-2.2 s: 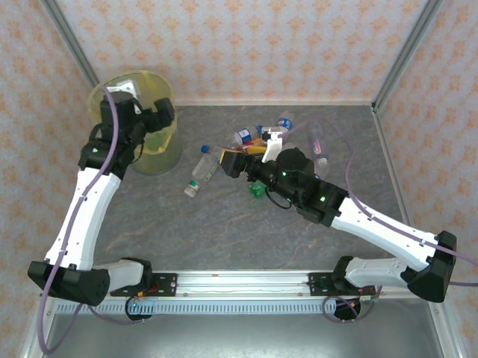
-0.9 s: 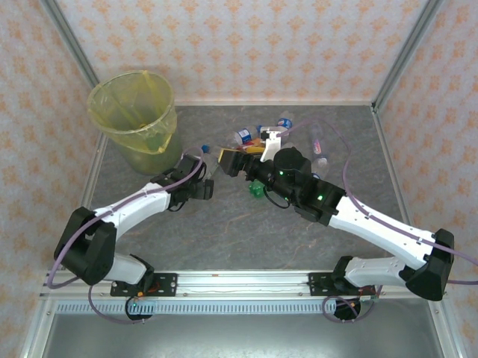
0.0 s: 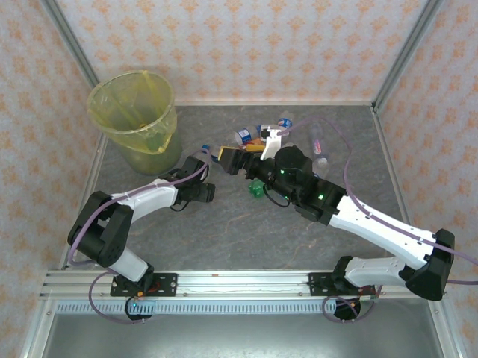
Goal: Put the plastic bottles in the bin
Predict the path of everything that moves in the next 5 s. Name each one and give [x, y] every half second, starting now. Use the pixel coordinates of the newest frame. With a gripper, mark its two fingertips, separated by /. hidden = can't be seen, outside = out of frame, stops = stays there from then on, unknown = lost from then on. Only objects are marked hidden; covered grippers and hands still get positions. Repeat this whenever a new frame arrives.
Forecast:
clear bottle with green neck label: [200, 171] [200, 171] [199, 169] [200, 138] [168, 91] [123, 84] [108, 87] [123, 106] hidden [139, 125] hidden
left gripper: [210, 190]/[187, 184] [207, 190]/[187, 184] [202, 186]/[193, 183] [206, 162]/[198, 160] [181, 116]/[173, 116] [145, 105]/[136, 108] [132, 100]/[120, 106] [137, 94]/[115, 103] [143, 88]/[118, 95] [170, 95]/[149, 97] [212, 115]/[194, 113]
right gripper: [220, 149]/[246, 147] [220, 149]/[246, 147] [220, 151]/[246, 148] [220, 150]/[246, 148] [220, 148]/[246, 146] [220, 148]/[246, 146] [220, 148]/[246, 146] [220, 148]/[246, 146] [220, 148]/[246, 146] [227, 148]/[252, 147] [240, 146]/[265, 148]

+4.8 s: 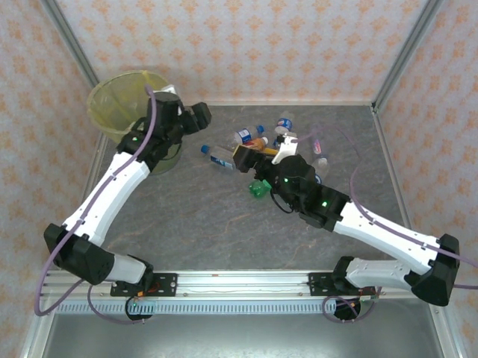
clear bottle with blue cap: [222, 157] [222, 157] [222, 157] [222, 157] [219, 158] [216, 159] [214, 160] [213, 160] [214, 148] [202, 120] [169, 106]
left gripper: [205, 105]/[187, 105] [222, 129]/[204, 125] [234, 149]/[217, 144] [233, 150]/[213, 157] [231, 151]/[210, 156] [230, 152]/[208, 155] [228, 154]/[205, 154] [223, 155]/[206, 155] [222, 142]/[207, 142] [210, 111]/[193, 113] [175, 94]/[159, 99]
right gripper: [236, 147]/[261, 148] [246, 144]/[271, 148] [253, 143]/[279, 148] [253, 145]/[280, 150] [252, 145]/[279, 150] [252, 146]/[278, 151] [251, 147]/[277, 151] [251, 147]/[277, 151] [250, 147]/[277, 152] [243, 150]/[270, 154] [232, 154]/[257, 152]

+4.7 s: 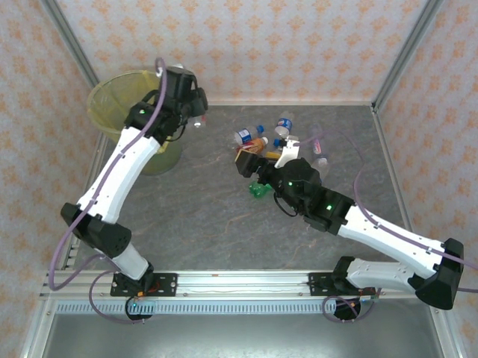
clear bottle with blue cap: [194, 107] [151, 105] [135, 109] [135, 113] hidden hidden hidden hidden hidden hidden hidden
left gripper: [201, 96]/[184, 99] [158, 92]/[141, 98] [139, 87]/[119, 94] [140, 81]/[117, 88] [148, 77]/[123, 82] [195, 104]/[174, 105] [235, 137]/[218, 132] [265, 179]/[253, 164] [273, 188]/[259, 174] [274, 191]/[260, 176] [271, 192]/[259, 179]
right gripper: [238, 151]/[265, 154] [228, 156]/[251, 151] [222, 157]/[245, 150] [221, 157]/[244, 151] [221, 156]/[245, 151] [245, 154]/[270, 157] [266, 155]/[292, 163] [284, 159]/[309, 171] stops

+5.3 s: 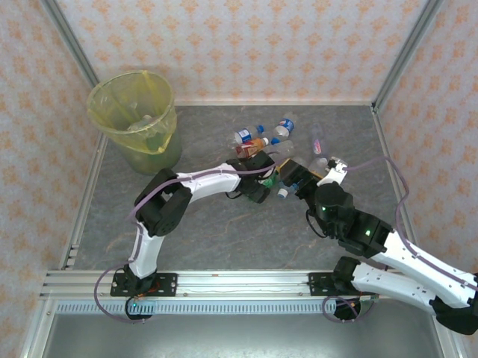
green bottle with yellow cap: [265, 182] [261, 156] [229, 122] [172, 92] [137, 75] hidden hidden [134, 116] stops
left gripper: [267, 192]/[255, 181] [262, 171]/[249, 162] [235, 139]/[219, 135] [184, 106]/[167, 108] [155, 87]/[136, 91] [162, 87]/[142, 90] [179, 93]/[158, 94] [228, 119]/[210, 116] [218, 125]/[200, 121] [203, 126]/[185, 121] [204, 124]/[186, 120]
right gripper: [285, 160]/[310, 172] [277, 157]/[302, 167] [252, 159]/[277, 162] [235, 161]/[260, 159] [229, 159]/[253, 155] [237, 152]/[263, 151] [251, 150]/[276, 152] [278, 165]/[298, 169] [279, 181]/[295, 186] [276, 187]/[290, 192] [275, 187]/[287, 191]

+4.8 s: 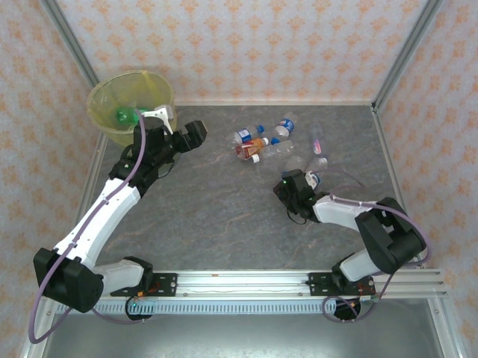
blue-label bottle with white cap: [290, 174] [287, 169] [272, 161] [249, 152] [238, 149] [235, 147] [235, 146] [226, 134] [171, 104] [130, 101] [131, 113]
left gripper: [202, 124]/[184, 119] [206, 125]/[188, 121] [216, 129]/[199, 123] [231, 134]/[217, 124] [242, 138]/[227, 127] [243, 138]/[229, 128] [242, 137]/[229, 131] [231, 124]/[217, 120] [173, 92]/[158, 95] [132, 86]/[117, 97] [126, 75]/[107, 89]
right gripper: [275, 188]/[288, 192] [275, 185]/[286, 189] [264, 180]/[273, 182] [245, 174]/[254, 173] [236, 172]/[246, 171] [234, 171]/[244, 170] [233, 171]/[245, 169] [229, 164]/[251, 162] [237, 153]/[264, 155] [237, 153]/[264, 155] [241, 151]/[270, 154]

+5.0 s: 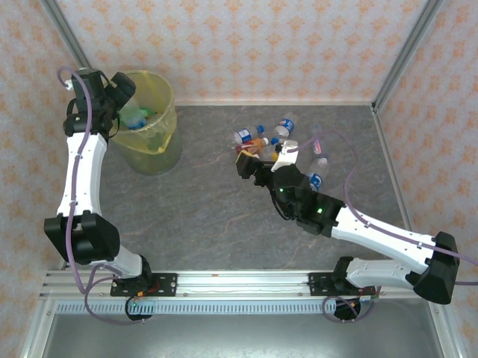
second blue-label bottle with white cap: [315, 177] [315, 177] [315, 177] [315, 177] [315, 177] [316, 176] [316, 172] [317, 169] [297, 160] [263, 147] [246, 146]
left gripper: [126, 75]/[107, 89] [136, 73]/[114, 81] [196, 104]/[177, 101] [208, 113]/[189, 110] [219, 123]/[202, 119] [226, 128]/[209, 124] [226, 128]/[209, 124] [226, 128]/[208, 124] [231, 127]/[213, 122] [239, 124]/[222, 119] [245, 127]/[229, 122]
right gripper: [241, 151]/[270, 154] [252, 147]/[281, 154] [273, 143]/[299, 149] [283, 160]/[306, 166] [292, 177]/[313, 184] [299, 187]/[317, 193] [302, 186]/[316, 191] [305, 185]/[316, 189] [288, 179]/[298, 181] [258, 169]/[269, 169] [244, 169]/[255, 168]

